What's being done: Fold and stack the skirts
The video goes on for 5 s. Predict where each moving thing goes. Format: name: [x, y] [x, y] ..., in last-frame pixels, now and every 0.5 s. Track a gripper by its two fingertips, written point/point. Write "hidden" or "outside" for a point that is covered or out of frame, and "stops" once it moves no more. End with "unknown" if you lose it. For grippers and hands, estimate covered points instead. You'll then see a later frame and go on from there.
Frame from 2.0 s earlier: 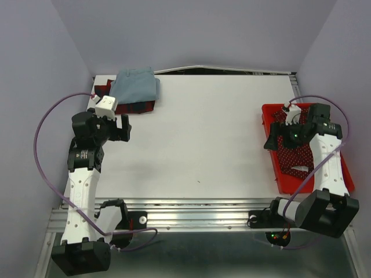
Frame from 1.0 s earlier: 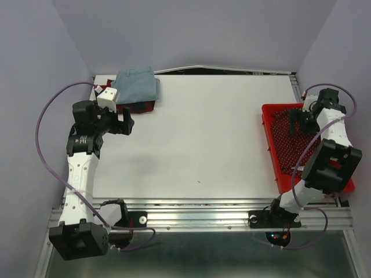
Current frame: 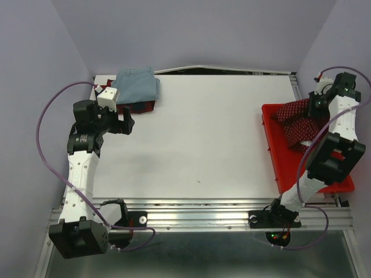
red polka-dot skirt: [305, 125] [249, 108] [206, 138] [203, 131] [203, 131] [203, 131] [203, 131] [203, 131] [203, 131] [203, 129] [199, 120]
robot's left gripper: [115, 117]/[134, 121] [117, 108]/[135, 114] [127, 113]/[143, 123] [160, 130]/[171, 145] [185, 146]/[195, 160] [195, 144]/[203, 153] [201, 133]/[201, 133] [204, 148]/[211, 160] [202, 145]/[205, 149] [206, 127]/[206, 127] [207, 89]/[207, 89]
robot's right gripper: [304, 115]/[305, 115] [266, 82]/[267, 82] [211, 131]/[212, 131] [206, 117]/[219, 120] [225, 145]/[236, 142] [230, 153]/[241, 151] [230, 150]/[240, 148] [229, 148]/[238, 146] [229, 148]/[239, 145] [227, 145]/[237, 143] [224, 134]/[233, 132]

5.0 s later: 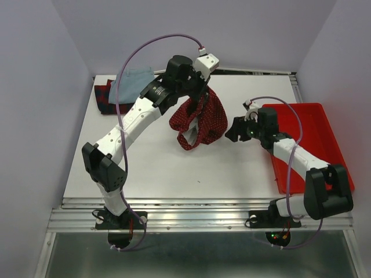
red polka-dot skirt: [199, 120] [200, 123] [200, 120] [199, 117] [198, 117] [200, 119] [204, 102] [201, 109] [203, 151] [199, 120] [193, 85]
robot's left gripper: [207, 89]/[207, 89] [207, 95]/[207, 95] [199, 93]/[199, 93] [187, 86]/[187, 86] [174, 87]/[174, 87] [168, 103]/[168, 103] [159, 71]/[159, 71] [149, 94]/[149, 94] [146, 123]/[146, 123] [159, 95]/[159, 95] [155, 71]/[155, 71]
robot's right gripper: [224, 134]/[233, 132] [207, 142]/[213, 140] [196, 140]/[205, 139] [214, 139]/[220, 139] [230, 125]/[232, 125] [240, 112]/[240, 112] [253, 60]/[253, 60] [255, 81]/[256, 80] [262, 105]/[262, 105] [249, 83]/[249, 83] [250, 62]/[250, 62]

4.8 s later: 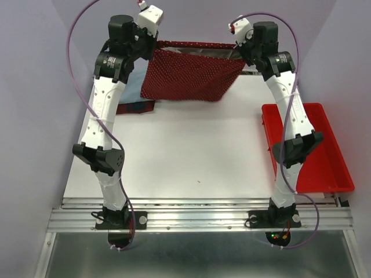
red polka-dot skirt: [190, 71] [198, 105] [199, 128] [201, 140] [203, 143] [204, 143] [206, 144] [207, 144] [201, 151] [196, 158] [195, 160]
robot's left gripper: [155, 44]/[155, 44] [158, 122]/[158, 122] [155, 148]/[158, 152] [158, 149]/[164, 164] [164, 146]/[166, 150] [164, 145]/[166, 148] [162, 111]/[169, 117] [162, 137]/[168, 142] [156, 135]/[160, 138] [158, 131]/[163, 134] [160, 119]/[165, 124]
robot's right gripper: [250, 51]/[250, 51] [237, 121]/[237, 120] [234, 159]/[240, 149] [224, 170]/[228, 155] [225, 162]/[228, 157] [230, 174]/[232, 168] [199, 167]/[202, 159] [228, 155]/[233, 150] [218, 172]/[221, 166] [206, 181]/[209, 174] [215, 128]/[220, 122]

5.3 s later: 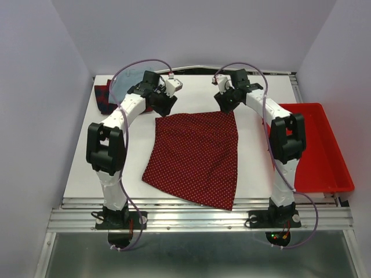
red polka-dot skirt: [195, 160] [195, 160] [195, 158] [200, 149] [202, 133] [199, 137] [199, 150] [199, 150] [201, 150] [202, 153] [205, 158]
robot's left gripper: [163, 107]/[170, 114] [160, 112]/[167, 118] [156, 117]/[161, 121] [161, 117]/[161, 117] [159, 97]/[159, 97] [154, 120]/[154, 120] [156, 151]/[156, 151] [155, 140]/[159, 150] [161, 152]/[161, 160] [163, 146]/[163, 146] [165, 162]/[165, 162]
robot's right gripper: [220, 112]/[226, 106] [224, 113]/[230, 107] [224, 113]/[225, 113] [226, 107]/[226, 107] [230, 87]/[230, 87] [234, 106]/[234, 106] [232, 152]/[232, 152] [231, 148]/[231, 148] [233, 149]/[233, 149] [235, 141]/[235, 141] [239, 167]/[239, 167]

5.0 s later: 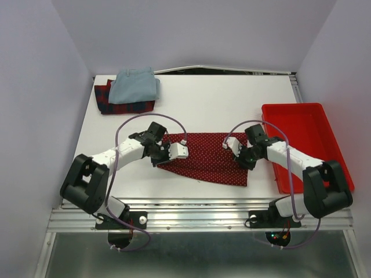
red polka-dot skirt: [205, 158] [203, 155] [201, 156] [201, 161] [202, 160] [201, 155] [198, 143] [198, 143] [200, 143] [202, 141] [202, 141]
robot's left gripper: [165, 162]/[165, 162] [165, 154]/[165, 154] [162, 152]/[162, 152] [158, 154]/[160, 167] [164, 140]/[167, 152] [163, 157]/[163, 162] [183, 166]/[183, 176] [173, 142]/[178, 149] [170, 156]/[172, 160] [183, 156]/[186, 169] [184, 170]/[183, 184]
robot's right gripper: [239, 167]/[239, 167] [235, 157]/[235, 157] [232, 169]/[232, 169] [230, 181]/[234, 170] [224, 157]/[228, 153] [221, 146]/[226, 143] [211, 123]/[217, 118] [215, 134]/[221, 130] [222, 134]/[227, 131] [218, 124]/[225, 120] [210, 135]/[215, 132]

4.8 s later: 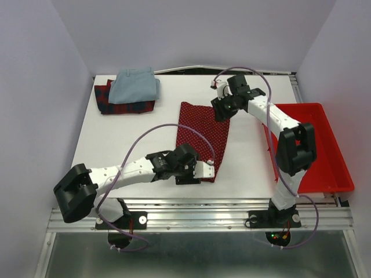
robot's left gripper: [189, 163]/[189, 178] [180, 154]/[183, 169] [176, 147]/[182, 162] [177, 152]/[181, 168] [183, 157]/[185, 176] [192, 164]/[192, 184] [191, 162]/[192, 179] [188, 165]/[189, 173] [189, 168]/[189, 168] [192, 173]/[192, 173] [193, 173]/[193, 173]
robot's right gripper: [214, 121]/[220, 117] [215, 156]/[222, 153] [215, 178]/[229, 182] [210, 178]/[219, 186] [211, 175]/[212, 175] [208, 171]/[208, 171] [204, 164]/[204, 164] [204, 161]/[204, 161] [210, 145]/[216, 157] [217, 119]/[221, 123] [219, 144]/[222, 146]

